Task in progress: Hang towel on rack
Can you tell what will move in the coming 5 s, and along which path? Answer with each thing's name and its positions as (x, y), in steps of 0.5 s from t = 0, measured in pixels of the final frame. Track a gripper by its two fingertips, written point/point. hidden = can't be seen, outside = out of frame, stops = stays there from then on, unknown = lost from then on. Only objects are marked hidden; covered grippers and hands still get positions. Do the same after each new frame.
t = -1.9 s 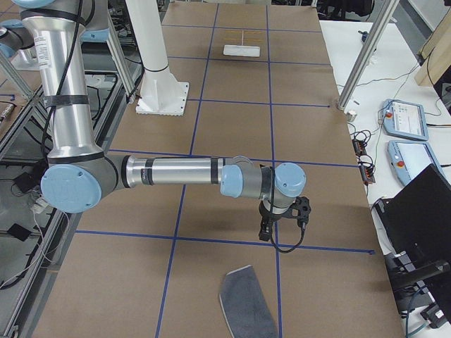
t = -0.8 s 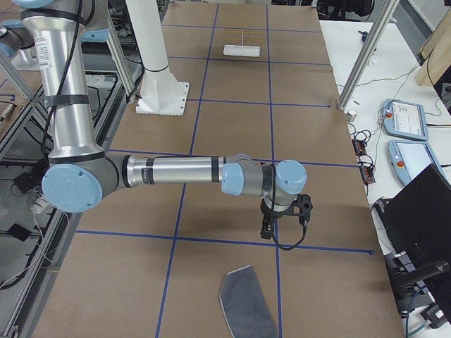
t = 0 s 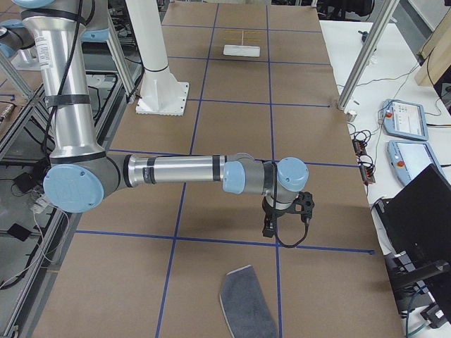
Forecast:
robot's left gripper: outside outside outside outside/(264, 0) stops
robot's right gripper: (269, 207)/(266, 231) (273, 203)/(273, 227) (279, 205)/(280, 229) (272, 220)/(274, 244) (255, 247)/(256, 272) (242, 261)/(245, 286) (244, 256)/(248, 280) (248, 259)/(252, 282) (248, 262)/(251, 278) stops

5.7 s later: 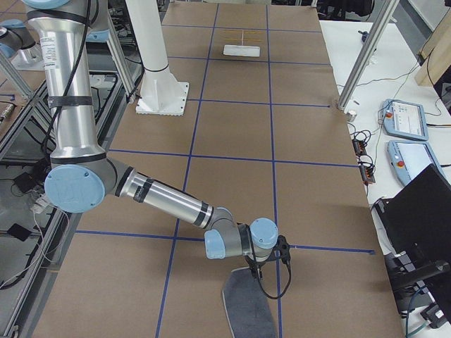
dark grey towel: (249, 308) (268, 267) (288, 227) (308, 188) (316, 157) (308, 135) (297, 115) (286, 96) (281, 89) (278, 86) (278, 86)
robot's left gripper: outside/(265, 1) outside/(266, 1) outside outside/(285, 1) (284, 14)/(292, 16) (280, 29)/(291, 31) (275, 41)/(289, 42) (267, 50)/(283, 51) (266, 55)/(282, 55) (267, 55)/(281, 56) (265, 61)/(281, 61)
robot's right gripper: (253, 267)/(253, 267) (276, 239)/(276, 240) (298, 202)/(298, 203) (321, 167)/(321, 167) (327, 131)/(327, 132) (315, 115)/(315, 115) (297, 91)/(297, 91) (290, 75)/(290, 75) (285, 68)/(284, 69) (282, 66)/(282, 66) (282, 65)/(282, 66)

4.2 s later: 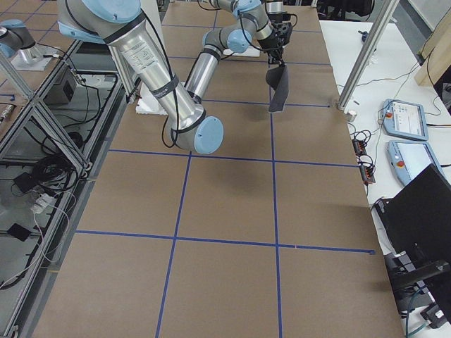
robot's left gripper: (266, 55)/(281, 56) (267, 57)/(281, 58) (265, 62)/(281, 62) (266, 63)/(284, 62) (267, 66)/(285, 64) (267, 65)/(285, 64) (266, 65)/(284, 63) (265, 65)/(282, 63) (270, 63)/(271, 63) (269, 63)/(272, 63) (262, 61)/(280, 59)
robot's right gripper: (282, 66)/(282, 67) (282, 66)/(282, 66) (282, 65)/(282, 65) (281, 64)/(281, 65) (280, 61)/(280, 61) (278, 59)/(278, 60) (278, 58)/(278, 59) (278, 57)/(278, 57) (279, 61)/(279, 61) stops

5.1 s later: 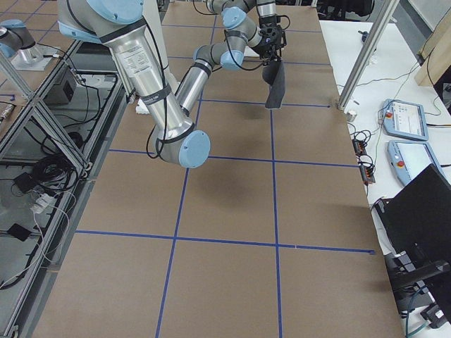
dark grey towel: (275, 82) (274, 81) (274, 80) (273, 78) (273, 79) (273, 79) (272, 80) (268, 80) (264, 71) (261, 60) (258, 50)
robot's left gripper: (262, 61)/(280, 59) (262, 62)/(280, 60) (262, 63)/(280, 60) (263, 65)/(281, 63) (261, 67)/(278, 65) (269, 68)/(271, 68) (270, 67)/(270, 67) (272, 65)/(272, 65) (271, 55)/(272, 55) (263, 43)/(264, 43) (261, 34)/(261, 34)
robot's right gripper: (279, 61)/(279, 61) (278, 59)/(278, 59) (277, 58)/(277, 58) (277, 57)/(277, 57) (277, 56)/(277, 56) (277, 56)/(277, 56) (277, 56)/(277, 56) (276, 53)/(274, 62) (274, 61)/(272, 79) (281, 88)/(282, 104) (289, 124)/(294, 141)

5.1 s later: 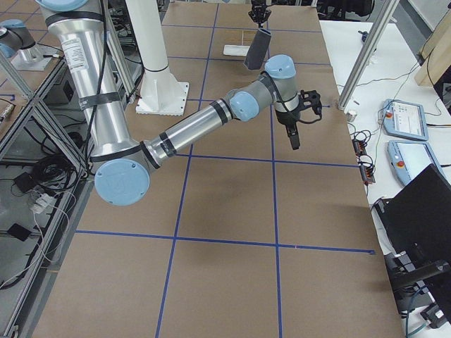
dark grey towel: (258, 49) (255, 44) (252, 40) (249, 37) stops
robot's left gripper: (261, 33)/(261, 33) (258, 27)/(259, 27) (250, 22)/(250, 22) (244, 19)/(244, 19) (245, 18)/(245, 18) (246, 20)/(246, 20) (244, 19)/(250, 22) (245, 14)/(252, 18) (250, 3)/(254, 8) outside/(256, 1) outside
robot's right gripper: (290, 129)/(295, 146) (286, 158)/(290, 178) (280, 165)/(282, 185) (275, 168)/(277, 189) (269, 172)/(270, 193) (266, 171)/(266, 192) (265, 170)/(264, 191) (265, 169)/(264, 190) (264, 170)/(264, 191) (259, 177)/(259, 199) (247, 189)/(246, 213)

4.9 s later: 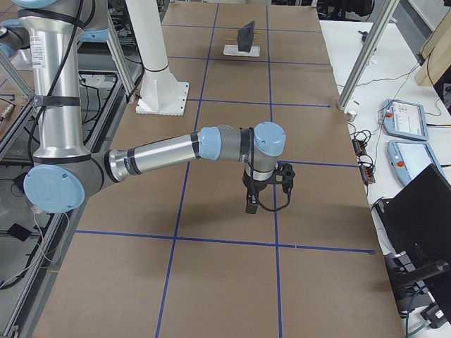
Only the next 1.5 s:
robot's right gripper: (249, 187)/(248, 211) (238, 200)/(236, 224) (239, 210)/(238, 235) (246, 216)/(246, 241)

